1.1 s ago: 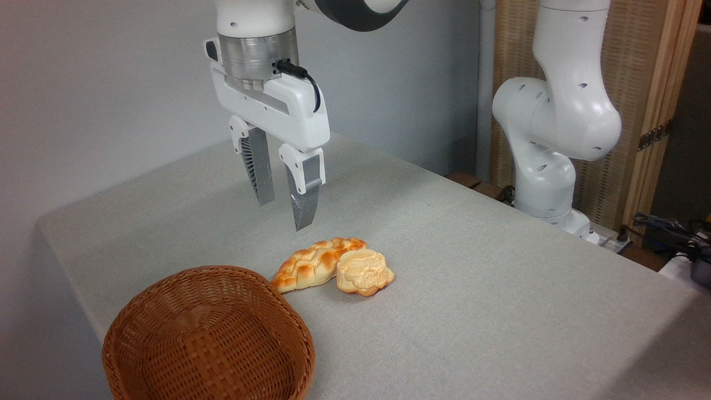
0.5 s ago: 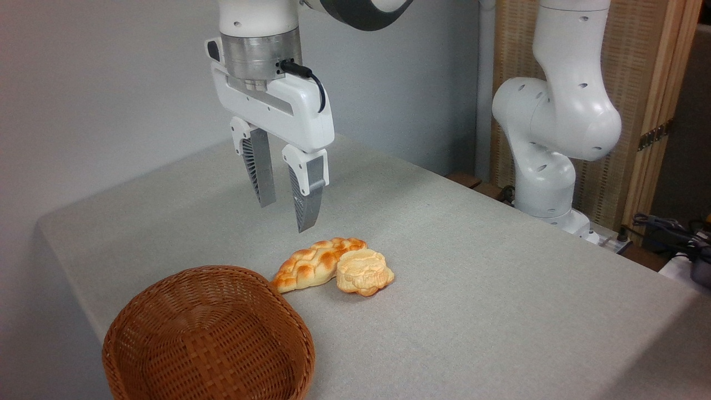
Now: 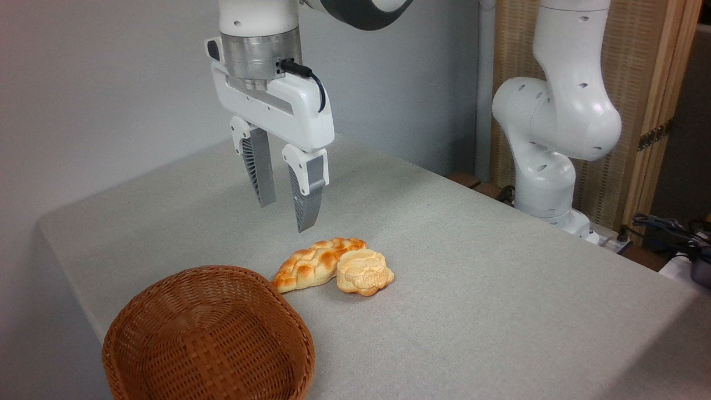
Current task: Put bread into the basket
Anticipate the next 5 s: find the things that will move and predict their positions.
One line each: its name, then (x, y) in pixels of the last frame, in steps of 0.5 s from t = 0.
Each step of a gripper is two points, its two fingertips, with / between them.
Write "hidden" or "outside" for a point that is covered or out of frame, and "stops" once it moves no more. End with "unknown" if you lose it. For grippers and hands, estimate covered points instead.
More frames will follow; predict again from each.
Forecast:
round golden bread roll: (364, 272) (364, 272) (364, 272) (364, 271) (363, 270) (363, 270) (363, 270) (347, 265) (305, 276) (252, 300) (215, 354)
white robot gripper with gray fingers: (265, 206)/(304, 230) (268, 207)/(306, 231) (276, 213)/(313, 237) (306, 237)/(338, 261) (336, 262)/(363, 285) (344, 268)/(365, 288) (345, 270)/(362, 284) (329, 266)/(343, 276) (285, 271)/(302, 284) (231, 287)/(251, 304) (216, 260)/(245, 293)

